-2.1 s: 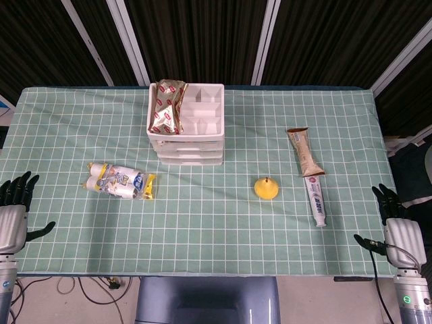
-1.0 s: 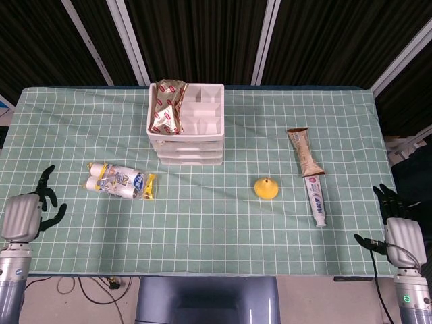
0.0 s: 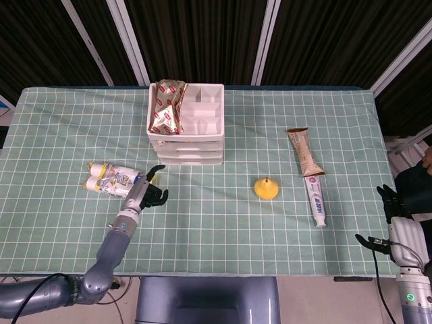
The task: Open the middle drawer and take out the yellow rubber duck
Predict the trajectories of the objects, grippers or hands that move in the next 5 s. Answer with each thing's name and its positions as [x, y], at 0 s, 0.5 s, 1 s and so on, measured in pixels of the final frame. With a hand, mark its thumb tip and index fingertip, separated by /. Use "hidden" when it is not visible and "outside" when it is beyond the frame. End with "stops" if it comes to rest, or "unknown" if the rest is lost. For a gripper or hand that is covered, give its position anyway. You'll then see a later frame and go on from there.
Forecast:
left robot hand: [167, 190]/[165, 166] [185, 183]/[181, 161] [198, 178]/[195, 158] [202, 174]/[198, 155] [206, 173]/[202, 155] [206, 175]/[204, 157] [205, 178]/[205, 163] [203, 182]/[205, 168] [196, 184]/[200, 168] [184, 173]/[190, 157] [171, 173]/[177, 158]

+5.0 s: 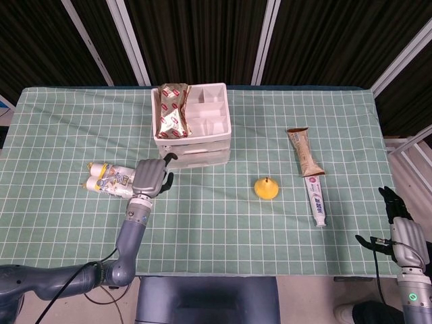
clear plastic drawer: [195, 156] [195, 158] [195, 164] [194, 173] [190, 178] stops
yellow rubber duck: hidden hidden [194, 160] [193, 170] [189, 176] stops
small metal bell: hidden hidden [173, 164] [172, 173] [167, 176] [167, 176] [167, 176] hidden hidden hidden hidden
small yellow candy packet: hidden hidden [212, 154] [211, 163] [207, 170] stops
left robot hand: [171, 173]/[177, 158] [170, 174]/[175, 159] [167, 177]/[170, 172] [165, 187]/[168, 182] [158, 191]/[161, 183] [162, 195]/[165, 174] [169, 183]/[176, 162] [173, 179]/[185, 159] [180, 181]/[193, 162] [184, 180]/[195, 163] [187, 180]/[196, 166]

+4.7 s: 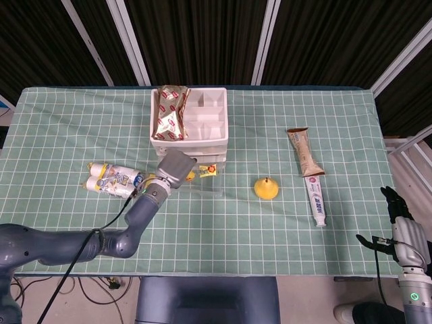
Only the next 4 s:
yellow rubber duck: [189, 176] [189, 176] [189, 176] [192, 174] [193, 175] [172, 202] [157, 219] [150, 223] [146, 225]
left robot hand: [186, 180]/[195, 164] [188, 180]/[196, 167] [188, 180]/[194, 169] [188, 180]/[196, 168] [188, 181]/[196, 167] [167, 208]/[176, 195] [151, 225]/[160, 212] [144, 230]/[155, 212] [140, 234]/[153, 211]

